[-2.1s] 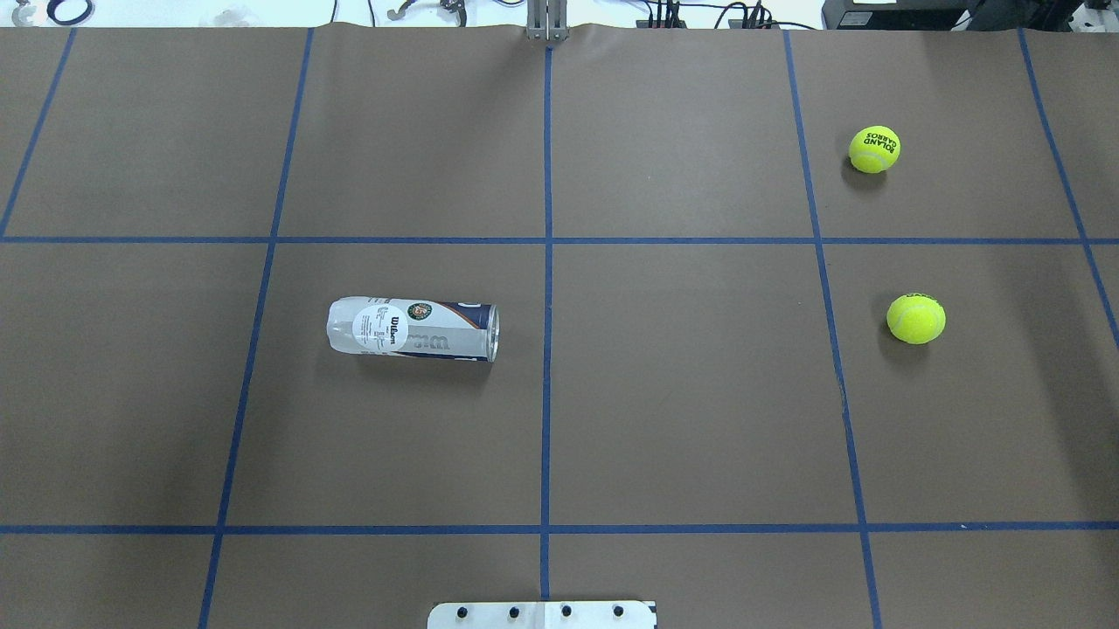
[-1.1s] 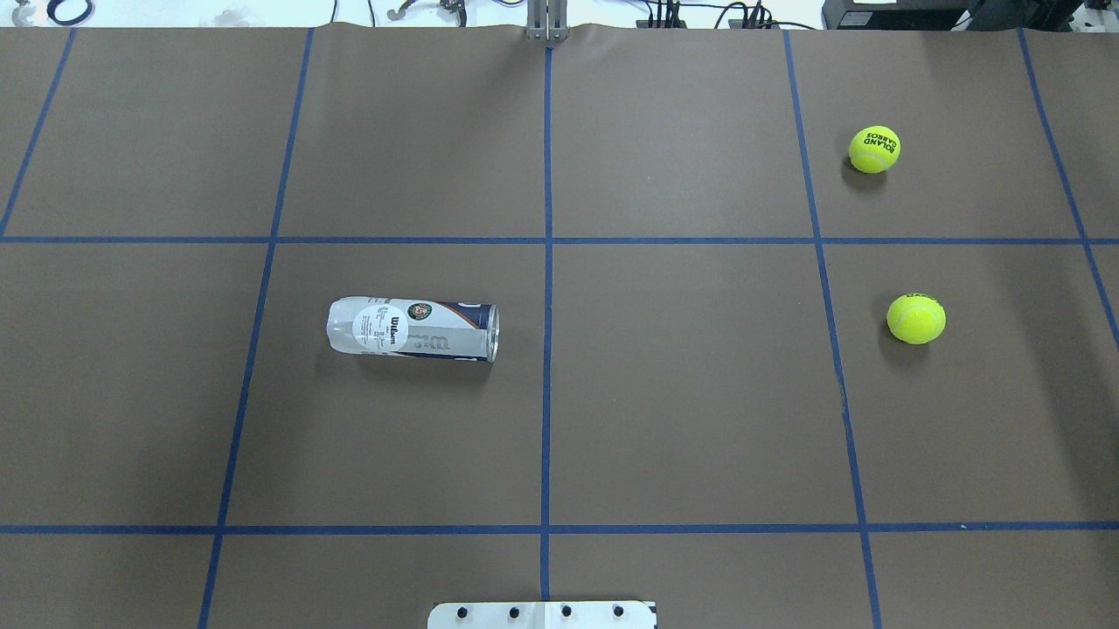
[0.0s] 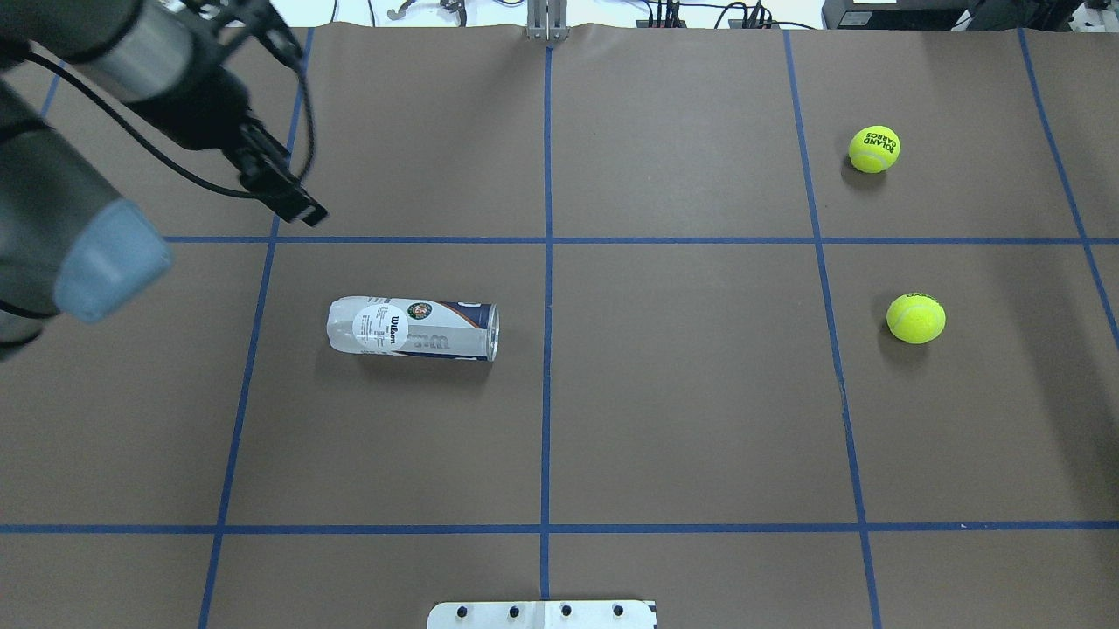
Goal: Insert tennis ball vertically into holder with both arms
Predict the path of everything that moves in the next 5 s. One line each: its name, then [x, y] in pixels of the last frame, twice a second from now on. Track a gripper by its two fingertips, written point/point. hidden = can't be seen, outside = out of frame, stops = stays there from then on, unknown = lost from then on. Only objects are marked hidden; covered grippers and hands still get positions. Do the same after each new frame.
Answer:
clear tennis ball can: [413, 328] [413, 328] [413, 328] [413, 328] [413, 328] [413, 328] [413, 328] [413, 328] [413, 328] [413, 320] [457, 292]
robot's left gripper: [318, 179]/[349, 236] [479, 248]/[497, 314] [498, 264]/[504, 330] [501, 292]/[504, 357] [495, 284]/[496, 349] [495, 297]/[495, 361] [492, 298]/[492, 362] [490, 298]/[490, 361] [496, 302]/[496, 363] [495, 300]/[495, 352] [523, 261]/[526, 318]

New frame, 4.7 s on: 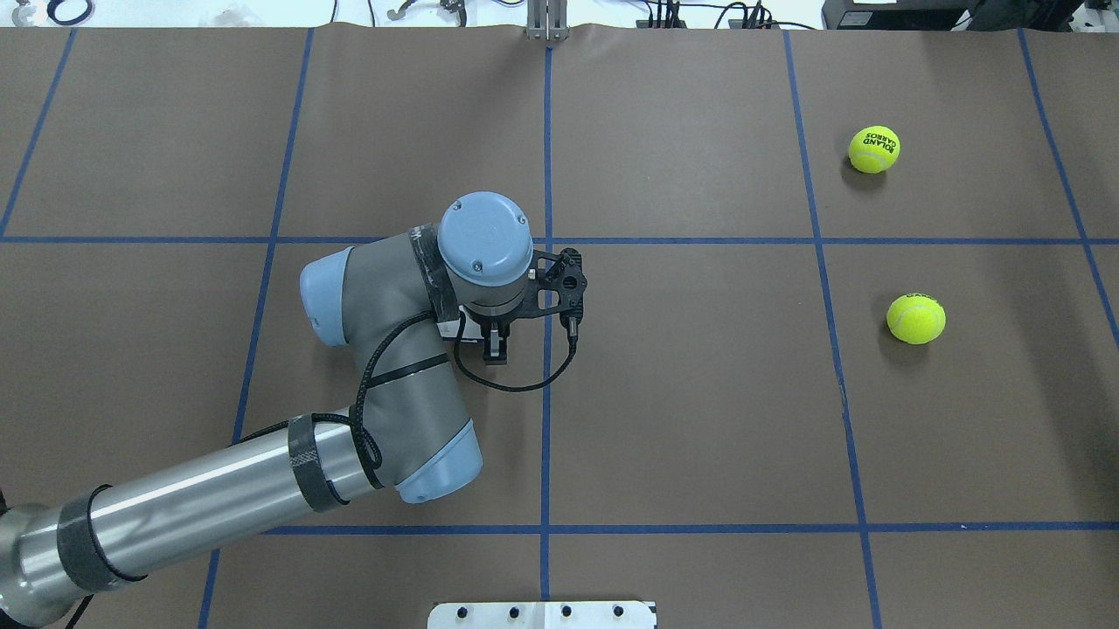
clear tennis ball can: [413, 316] [477, 280] [541, 244] [606, 208] [578, 217] [548, 225] [518, 234] [518, 242] [518, 249] stops
robot's left gripper: [498, 293]/[498, 345] [538, 246]/[548, 305] [609, 186]/[646, 239] [618, 127]/[665, 169] [533, 155]/[572, 196] [507, 162]/[545, 201] [507, 164]/[545, 202] [512, 170]/[549, 207] [505, 167]/[550, 212] [517, 148]/[564, 196] [506, 73]/[564, 121]

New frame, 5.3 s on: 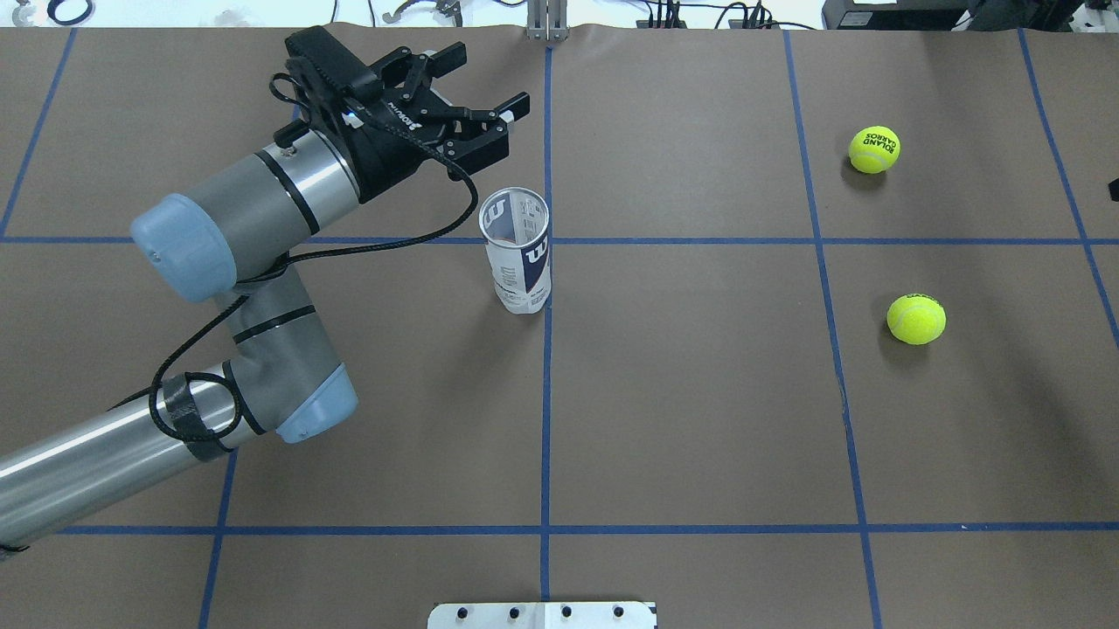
plain yellow tennis ball: [916, 318] [916, 318] [916, 318] [916, 318] [916, 318] [916, 318] [916, 303] [915, 280] [904, 239] [877, 209] [862, 192]
robot's left gripper: [468, 51]/[527, 98] [377, 26]/[435, 69] [347, 20]/[403, 63] [344, 25]/[400, 67] [344, 27]/[400, 69] [344, 28]/[399, 70] [338, 34]/[394, 77] [329, 89]/[377, 133] [352, 165]/[391, 208] [420, 245]/[461, 286] [463, 257]/[506, 300]
robot's right gripper: outside [973, 261]/[1049, 265] [916, 306]/[985, 300] [912, 311]/[977, 302] [904, 326]/[967, 315] [901, 326]/[961, 314] [904, 323]/[946, 314] [904, 285]/[946, 278] [892, 242]/[934, 240] [863, 209]/[906, 210] [847, 192]/[890, 193]

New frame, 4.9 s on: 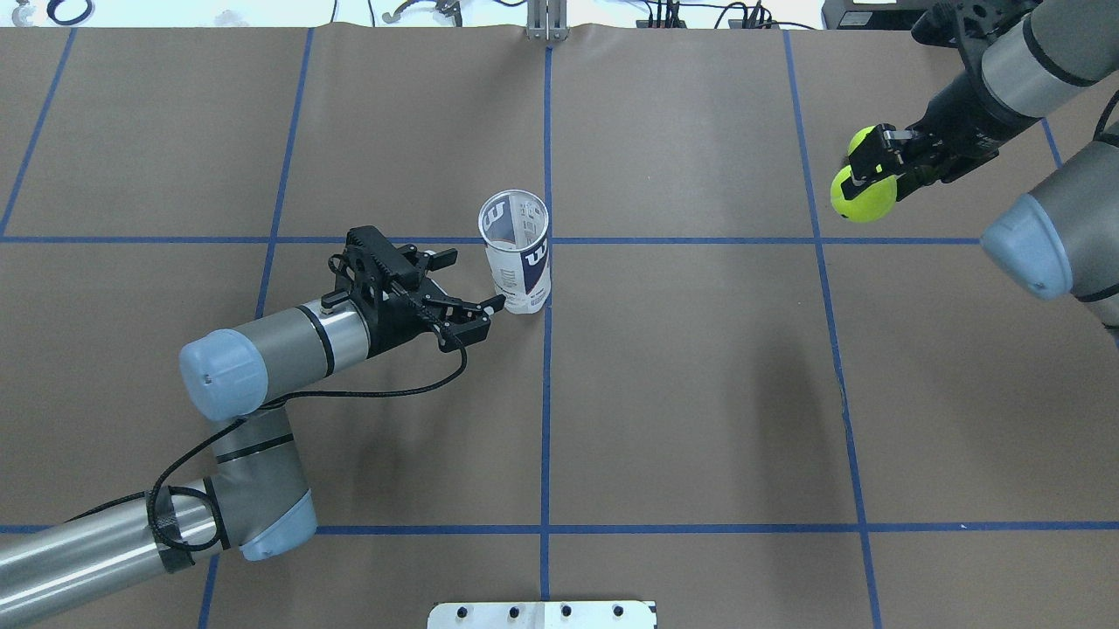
clear tennis ball can: [518, 252] [518, 252] [518, 252] [518, 252] [518, 252] [530, 252] [532, 251] [537, 246] [542, 237] [543, 229] [544, 222]
plain yellow tennis ball: [864, 194] [851, 181] [840, 174] [834, 170] [814, 163] [796, 160] [748, 155] [702, 160] [662, 157] [608, 139] [558, 126]
robot's left gripper: [458, 256]/[502, 298] [474, 260]/[517, 303] [493, 264]/[535, 307] [491, 265]/[533, 308] [499, 262]/[542, 304] [512, 257]/[554, 299] [511, 254]/[555, 296] [527, 245]/[571, 286] [528, 236]/[571, 274] [532, 230]/[568, 262] [537, 228]/[573, 260]
robot's right gripper: [849, 194]/[892, 195] [838, 184]/[881, 184] [823, 173]/[867, 175] [815, 170]/[859, 172] [790, 162]/[835, 167] [769, 155]/[815, 163] [718, 151]/[766, 162] [683, 158]/[732, 169] [631, 158]/[683, 170] [564, 128]/[617, 141] [522, 127]/[574, 140]

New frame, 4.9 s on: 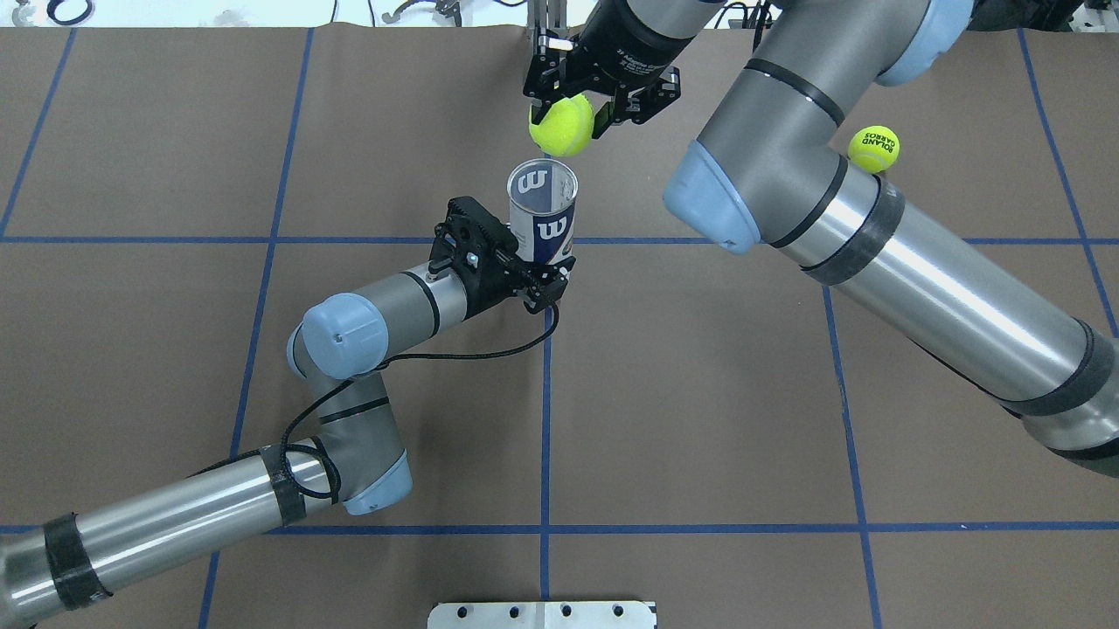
plain yellow tennis ball: [561, 124] [539, 140] [536, 148] [544, 159] [540, 190] hidden hidden hidden hidden hidden hidden
robot's right gripper: [527, 124]/[579, 136] [512, 139]/[563, 151] [516, 145]/[567, 157] [522, 154]/[573, 166] [505, 153]/[582, 175] [508, 139]/[586, 163] [646, 77]/[717, 99] [784, 101]/[848, 103] [851, 118]/[912, 110] [898, 135]/[954, 116] [887, 136]/[941, 114]

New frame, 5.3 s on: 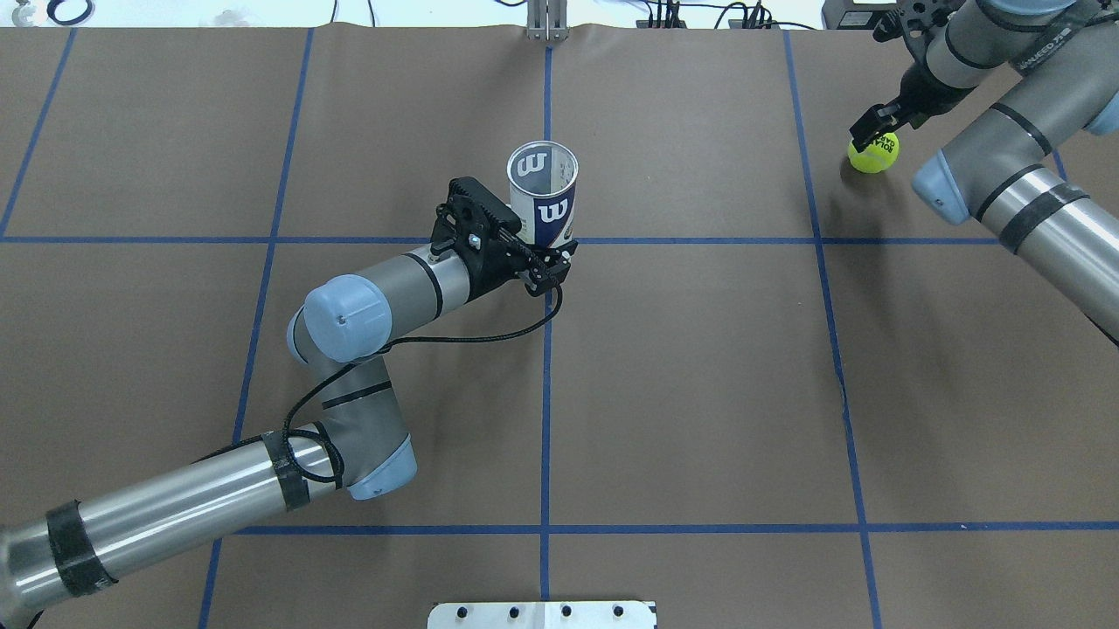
tennis ball with black lettering: [874, 149] [874, 149] [873, 145] [851, 112] [777, 95] [685, 86] [593, 78] [547, 96] [535, 134] [527, 164] [530, 168]
robot's right gripper: [863, 147]/[915, 125] [856, 160]/[906, 136] [858, 154]/[896, 136] [840, 117]/[878, 106] [775, 79]/[818, 83] [666, 70]/[713, 86] [550, 58]/[603, 85] [508, 89]/[565, 114] [495, 143]/[550, 163] [501, 152]/[556, 171] [495, 145]/[571, 172]

